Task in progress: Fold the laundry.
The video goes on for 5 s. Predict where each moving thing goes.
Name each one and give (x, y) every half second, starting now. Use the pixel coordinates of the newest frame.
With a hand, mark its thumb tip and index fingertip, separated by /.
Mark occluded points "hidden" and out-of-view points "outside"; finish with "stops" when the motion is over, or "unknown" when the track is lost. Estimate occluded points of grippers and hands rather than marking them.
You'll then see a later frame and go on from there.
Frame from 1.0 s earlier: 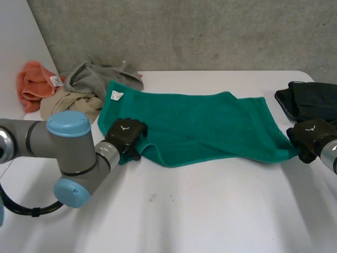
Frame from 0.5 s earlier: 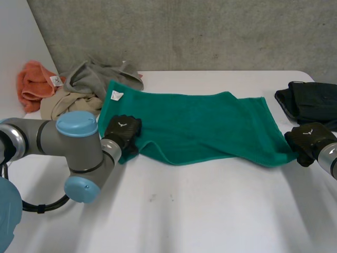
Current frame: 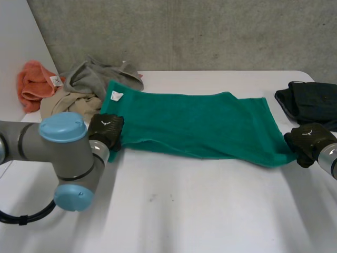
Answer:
green towel: (194, 126) (198, 136) (203, 147) (203, 145) (203, 145) (211, 146) (219, 147) (220, 148) (222, 147) (200, 144) (183, 144)
left robot hand: (117, 149)/(121, 130) (119, 142)/(125, 122) (121, 135)/(128, 114) (116, 128)/(126, 86) (110, 147)/(122, 108) (106, 146)/(117, 103) (102, 145)/(113, 98) (104, 150)/(114, 102) (103, 152)/(113, 104) (88, 147)/(96, 98) (95, 148)/(100, 99)
right robot hand: (302, 163)/(287, 140) (293, 144)/(282, 126) (285, 125)/(276, 111) (289, 118)/(281, 79) (295, 167)/(281, 127) (309, 152)/(298, 114) (324, 138)/(315, 102) (326, 154)/(317, 124) (332, 150)/(327, 131) (232, 128)/(225, 114) (180, 132)/(170, 116)

